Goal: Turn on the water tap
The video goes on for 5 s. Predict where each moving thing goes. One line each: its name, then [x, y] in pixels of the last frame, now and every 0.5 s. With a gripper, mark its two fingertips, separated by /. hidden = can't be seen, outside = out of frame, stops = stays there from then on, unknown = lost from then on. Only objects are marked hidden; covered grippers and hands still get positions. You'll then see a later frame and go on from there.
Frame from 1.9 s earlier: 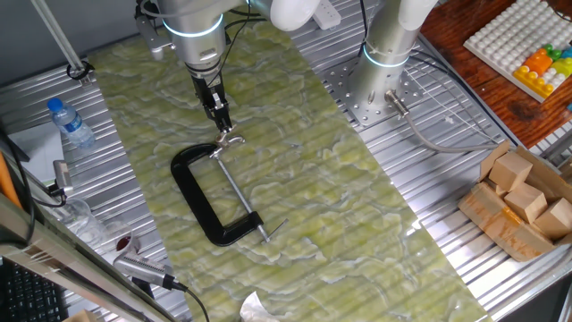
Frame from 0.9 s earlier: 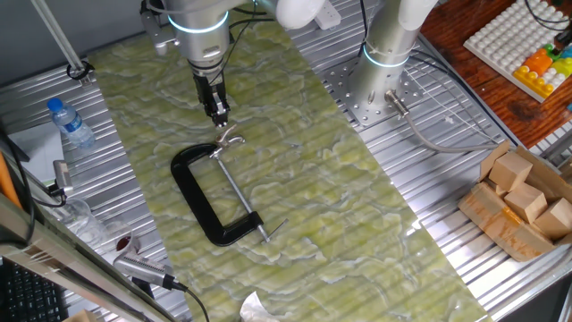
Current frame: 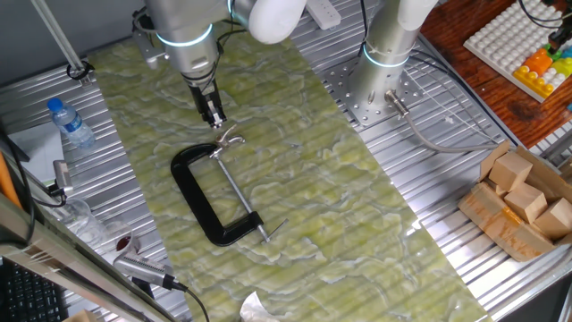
left gripper: [214, 127]/[223, 124] [214, 128]/[223, 126] [214, 129]/[223, 126] [215, 129]/[223, 125] [217, 128]/[225, 124] [225, 129]/[233, 125] [233, 131]/[241, 126] [232, 130]/[240, 125] [229, 130]/[238, 125] [229, 125]/[238, 121] [230, 123]/[239, 118]

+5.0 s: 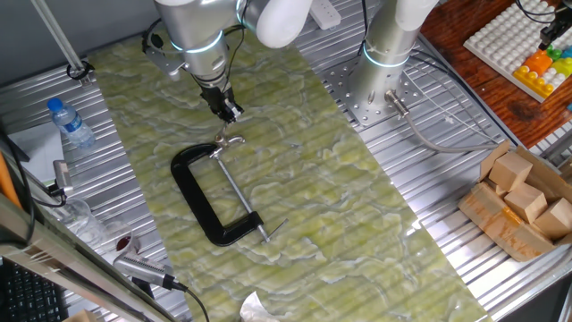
left gripper: [230, 123]/[239, 118] [229, 123]/[238, 119] [227, 123]/[236, 119] [225, 122]/[234, 118] [226, 119]/[234, 115] [226, 117]/[234, 112] [225, 116]/[233, 112] [224, 119]/[232, 114] [222, 121]/[230, 117] stops

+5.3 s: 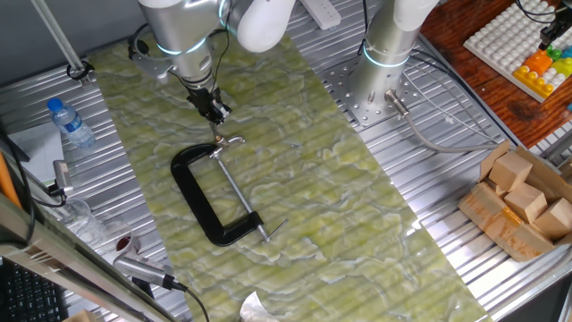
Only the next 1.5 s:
left gripper: [218, 124]/[226, 120] [215, 126]/[223, 122] [216, 125]/[224, 120] [230, 122]/[239, 118]

